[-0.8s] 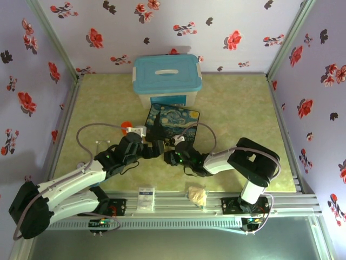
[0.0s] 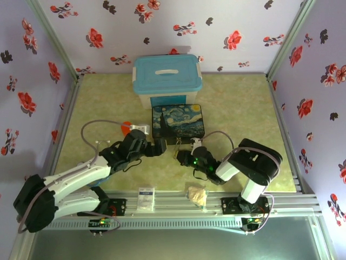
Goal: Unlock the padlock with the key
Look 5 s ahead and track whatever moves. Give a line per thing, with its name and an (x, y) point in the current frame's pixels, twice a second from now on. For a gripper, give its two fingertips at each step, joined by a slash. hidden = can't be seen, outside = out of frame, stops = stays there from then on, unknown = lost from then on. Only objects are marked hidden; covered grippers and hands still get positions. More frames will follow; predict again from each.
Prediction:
brass padlock: (177, 151) (179, 150) (183, 148) (187, 147) (192, 145) (195, 143) (202, 148) (205, 159) (202, 154) (198, 150) (199, 156)
small metal key: hidden (176, 157) hidden hidden hidden hidden (197, 153) (200, 165) (197, 161) (194, 157) (195, 163)
robot's left gripper: (147, 143)/(164, 143) (162, 125)/(176, 128) (164, 130)/(177, 134) (164, 130)/(176, 134) (164, 131)/(176, 134) (163, 131)/(175, 135) (159, 130)/(172, 136) (153, 128)/(169, 135) (158, 137)/(170, 142) (165, 146)/(176, 150) (166, 148)/(177, 152)
robot's right gripper: (178, 153)/(179, 153) (179, 152)/(180, 152) (181, 148)/(181, 149) (182, 146)/(183, 147) (189, 140)/(190, 141) (196, 136)/(196, 137) (201, 149)/(202, 150) (203, 162)/(204, 163) (202, 159)/(203, 160) (196, 151)/(197, 152) (197, 158)/(198, 158)

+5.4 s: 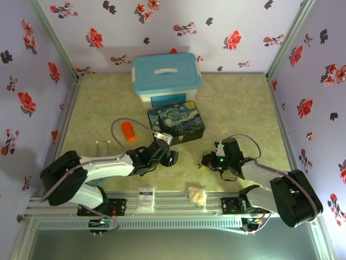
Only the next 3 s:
small metal key: (199, 167) (203, 168) (208, 168) stops
robot's left gripper: (164, 150)/(176, 154) (157, 148)/(170, 151) (150, 144)/(163, 145) (152, 142)/(166, 143) (107, 118)/(129, 116) (83, 125)/(104, 121) (91, 129)/(109, 125)
robot's right gripper: (201, 162)/(202, 162) (206, 163)/(211, 165) (213, 157)/(220, 159) (218, 137)/(235, 142) (240, 129)/(259, 136) (239, 129)/(258, 134) (236, 123)/(254, 127)

